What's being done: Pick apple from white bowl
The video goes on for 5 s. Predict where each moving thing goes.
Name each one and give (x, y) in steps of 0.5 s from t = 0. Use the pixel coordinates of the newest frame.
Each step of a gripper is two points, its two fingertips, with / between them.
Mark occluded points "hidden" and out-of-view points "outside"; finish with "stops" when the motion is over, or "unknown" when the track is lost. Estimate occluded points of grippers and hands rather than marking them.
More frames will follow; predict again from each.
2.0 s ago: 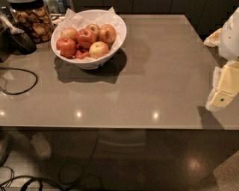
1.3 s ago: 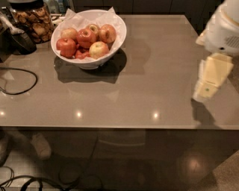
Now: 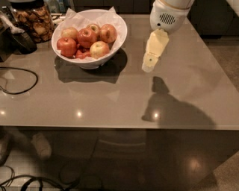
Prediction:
robot gripper: (147, 70)/(153, 54) (133, 63)/(141, 48) (129, 61)/(137, 47) (118, 55)/(127, 42) (108, 50)/(117, 38) (103, 49)/(113, 37) (100, 49)/(109, 38) (98, 50)/(109, 38) stops

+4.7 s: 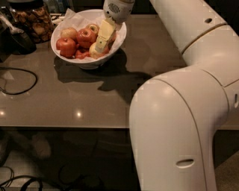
robot gripper: (99, 51)/(110, 39) (98, 52)/(110, 40) (98, 53)/(110, 40) (99, 53)/(111, 40) (100, 53)/(111, 40) (98, 54)/(111, 41) (96, 57)/(110, 42) (95, 57)/(110, 42) (94, 57)/(110, 42) (93, 57)/(109, 43) (91, 57)/(108, 44)

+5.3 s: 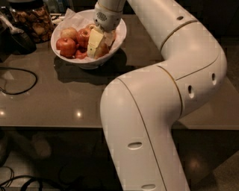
yellow-red apple: (99, 50) (99, 50) (99, 50) (99, 50) (98, 50) (97, 48) (95, 44) (93, 43) (89, 43) (86, 37) (84, 28)
robot gripper: (91, 57)/(108, 45) (91, 58)/(107, 46) (93, 58)/(108, 48) (93, 58)/(107, 48) (93, 58)/(106, 48) (91, 55)/(105, 46) (90, 50)/(104, 40) (88, 48)/(102, 38) (84, 47)/(99, 38) (82, 42)/(96, 33) (79, 34)/(94, 25)

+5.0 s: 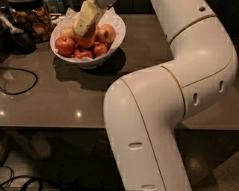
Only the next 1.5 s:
yellow-red apple: (84, 28) (82, 24) (84, 22) (87, 21)
robot gripper: (79, 34)/(94, 25) (77, 31)/(91, 21) (81, 28)/(93, 19) (84, 26)/(96, 17)

